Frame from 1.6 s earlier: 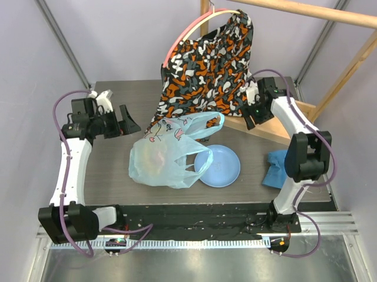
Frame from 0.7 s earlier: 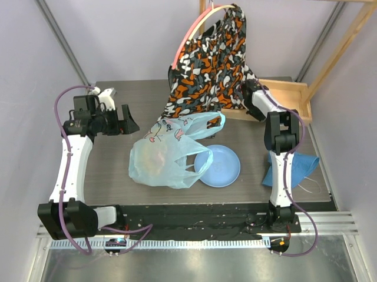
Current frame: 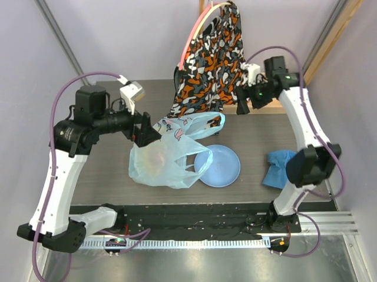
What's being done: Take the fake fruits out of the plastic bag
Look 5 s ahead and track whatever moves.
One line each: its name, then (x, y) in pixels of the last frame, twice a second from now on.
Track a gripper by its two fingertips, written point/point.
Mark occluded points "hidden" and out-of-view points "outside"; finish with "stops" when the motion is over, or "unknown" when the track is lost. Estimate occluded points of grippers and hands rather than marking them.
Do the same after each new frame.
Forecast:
camouflage garment on hanger: (210, 68) (211, 68) (212, 68) (212, 68) (211, 68) (211, 69) (212, 72) (213, 69) (214, 69) (218, 63) (218, 63)
light blue plastic bag: (172, 152) (172, 152) (172, 152) (172, 152) (172, 151) (165, 147) (140, 138) (127, 120) (127, 113) (143, 142) (144, 143)
orange fake pumpkin: hidden hidden hidden hidden hidden hidden (157, 159) (146, 140) (120, 118) hidden hidden
green fake citrus fruit: hidden hidden hidden hidden hidden hidden (174, 157) (162, 140) (133, 115) hidden hidden
red fake apple: (157, 157) (157, 157) (157, 157) (157, 157) hidden hidden (148, 153) (130, 145) (106, 123) (137, 157) (136, 155)
yellow fake banana bunch: hidden hidden hidden hidden hidden hidden (153, 145) (142, 129) (121, 104) hidden hidden
yellow fake banana bunch: hidden hidden hidden hidden hidden hidden (135, 164) (125, 150) (105, 130) (136, 162) (135, 158)
robot's left gripper: (147, 121)/(162, 136) (189, 150)/(194, 170) (194, 153)/(200, 173) (205, 157)/(212, 177) (201, 169)/(202, 189) (169, 144)/(169, 144) (97, 127)/(97, 127) (77, 80)/(77, 80) (100, 150)/(101, 150) (109, 168)/(123, 161) (113, 144)/(129, 146)
robot's right gripper: (238, 113)/(252, 106) (229, 126)/(240, 121) (223, 121)/(233, 118) (217, 123)/(227, 120) (211, 117)/(215, 116) (206, 122)/(206, 122) (166, 91)/(166, 91) (150, 65)/(150, 65) (183, 97)/(183, 97) (192, 132)/(198, 119) (182, 137)/(188, 123)

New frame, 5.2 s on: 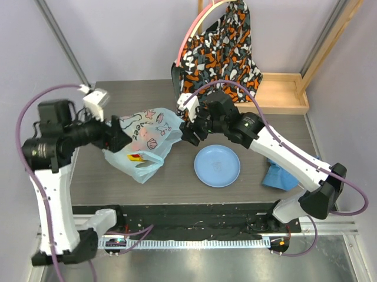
light blue plastic bag: (143, 143) (145, 143) (145, 140) (140, 137) (136, 142) (138, 148) (137, 149) (138, 149) (140, 150) stops
red fake apple: (135, 155) hidden hidden hidden (124, 155) hidden (124, 162) hidden hidden hidden hidden
yellow fake banana bunch: (135, 158) hidden hidden hidden (117, 156) (122, 167) (122, 166) (123, 167) (126, 168) hidden hidden
robot's left gripper: (117, 131)/(133, 138) (137, 153)/(148, 167) (142, 168)/(145, 171) (110, 146)/(111, 146) (106, 150)/(106, 150) (108, 150)/(121, 150) (109, 140)/(123, 143) (126, 147)/(139, 157) (142, 155)/(150, 168) (149, 164)/(155, 181) (150, 172)/(150, 172)
robot's right gripper: (183, 136)/(189, 124) (180, 128)/(187, 120) (181, 130)/(189, 123) (171, 135)/(176, 126) (156, 146)/(159, 135) (173, 137)/(178, 126) (169, 123)/(176, 112) (171, 126)/(178, 115) (180, 123)/(187, 113) (182, 122)/(190, 113) (184, 118)/(188, 115)

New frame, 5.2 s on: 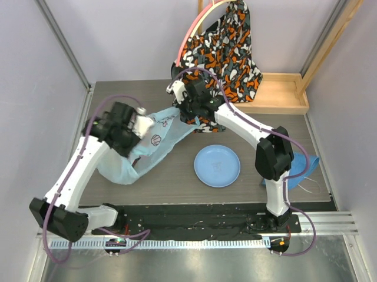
camouflage garment on hanger: (218, 67) (216, 71) (230, 75) (234, 75) (234, 71) (233, 70) (233, 71) stops
light blue plastic bag: (141, 147) (135, 114) (152, 123) (157, 134) (155, 132) (153, 129) (154, 131) (154, 143) (156, 145) (156, 145) (158, 142)
orange fake pumpkin: hidden (147, 129) hidden hidden hidden (160, 135) (161, 137) (161, 148) (162, 147) (161, 145) (163, 137)
green fake citrus fruit: hidden (162, 130) hidden hidden hidden hidden hidden hidden (175, 142) stops
red fake apple: hidden (131, 132) (142, 132) hidden (144, 137) (144, 135) (144, 136) (143, 141) stops
yellow fake banana bunch: hidden hidden (154, 129) hidden hidden (157, 132) (157, 133) (157, 138) hidden (156, 137) (158, 136)
yellow fake banana bunch: hidden (116, 135) hidden hidden (138, 139) (137, 135) (137, 134) (138, 138) stops
robot's left gripper: (129, 154)/(129, 154) (93, 78)/(94, 78) (114, 143)/(114, 144) (119, 150)/(119, 150) (119, 137)/(120, 137) (116, 135)/(116, 135) (114, 145)/(114, 145) (117, 144)/(117, 144) (125, 155)/(125, 155) (125, 155)/(125, 155) (124, 152)/(124, 152)
robot's right gripper: (183, 113)/(183, 113) (177, 80)/(177, 80) (195, 109)/(197, 106) (194, 135)/(198, 120) (168, 137)/(169, 132) (152, 139)/(153, 138) (160, 118)/(164, 114) (176, 165)/(179, 159) (152, 146)/(162, 133) (159, 144)/(166, 138) (163, 142)/(168, 135)

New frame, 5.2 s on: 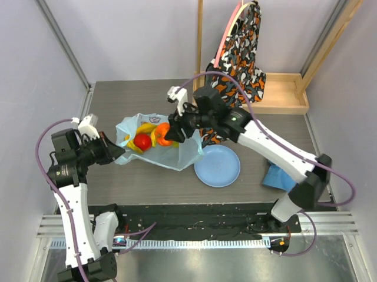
light blue plastic bag: (158, 141) (160, 142) (160, 142) (160, 142) (160, 142) (159, 142) (157, 143) (157, 142) (157, 143) (159, 145) (161, 152)
orange fake pumpkin: (164, 134) (227, 145) (232, 161) (230, 163) (233, 163) stops
green fake citrus fruit: (174, 140) (174, 140) (174, 140) (174, 140) (174, 140) (174, 140) hidden hidden hidden (168, 152) (171, 164)
red fake apple: (142, 142) (142, 142) (142, 142) (142, 142) (142, 142) (142, 142) (142, 142) (142, 142) (140, 144) (138, 147) (138, 149)
yellow fake banana bunch: (159, 135) (161, 135) (161, 135) (161, 135) (161, 135) (161, 135) (160, 135) (158, 136) (157, 137) (157, 144) (159, 149)
yellow fake banana bunch: (138, 137) (138, 136) (138, 136) (138, 136) (138, 136) (138, 136) (138, 136) (138, 139) (138, 139) (136, 142) (135, 146)
robot's right gripper: (166, 137)/(171, 128) (228, 147)/(233, 138) (232, 160)/(236, 154) (229, 162)/(233, 156) (232, 155)/(239, 141) (185, 149)/(186, 137) (171, 146)/(174, 137) (172, 144)/(179, 130) (170, 145)/(175, 133) (171, 163)/(175, 151) (167, 167)/(172, 153)

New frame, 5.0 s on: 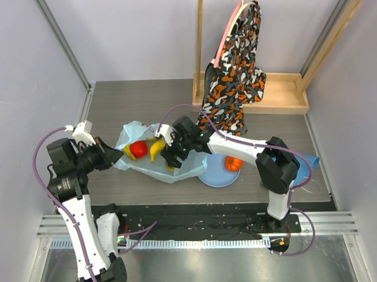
orange fake pumpkin: (234, 162) (234, 162) (234, 162) (234, 162) (234, 162) (234, 165) (237, 167) (237, 171) stops
green fake citrus fruit: (171, 164) (171, 163) (169, 162) hidden hidden hidden hidden (232, 157) hidden (232, 157) (232, 157)
robot's right gripper: (169, 166)/(175, 152) (167, 170)/(172, 155) (166, 168)/(170, 156) (164, 159)/(166, 143) (222, 156)/(228, 142) (220, 156)/(224, 143) (224, 158)/(229, 144) (227, 159)/(233, 144) (235, 165)/(242, 150) (212, 138)/(218, 125) (167, 156)/(167, 152)

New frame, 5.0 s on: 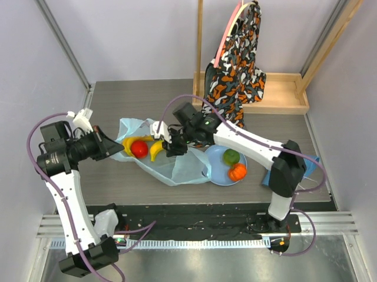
light blue plastic bag: (163, 153) (161, 152) (161, 151) (159, 149) (160, 149) (163, 152) (160, 159) stops
yellow fake banana bunch: (160, 149) (160, 149) hidden hidden hidden hidden (158, 149) (160, 140) (242, 162) hidden hidden
yellow fake banana bunch: (135, 144) (135, 148) (136, 150) (136, 151) (135, 152) (134, 151) (136, 149) (137, 146) stops
robot's left gripper: (123, 146)/(123, 146) (128, 150)/(128, 150) (129, 156)/(129, 156) (130, 158)/(130, 158) (130, 159)/(130, 159) (130, 158)/(130, 158) (127, 151)/(127, 151) (124, 142)/(125, 142) (122, 141)/(122, 141) (120, 142)/(120, 141) (117, 143)/(117, 143)
robot's right gripper: (167, 155)/(167, 151) (159, 157)/(157, 145) (154, 155)/(151, 142) (149, 153)/(145, 140) (153, 150)/(147, 138) (151, 142)/(149, 136) (144, 140)/(144, 132) (142, 129)/(143, 120) (221, 153)/(220, 144) (214, 145)/(210, 138) (212, 143)/(208, 137)

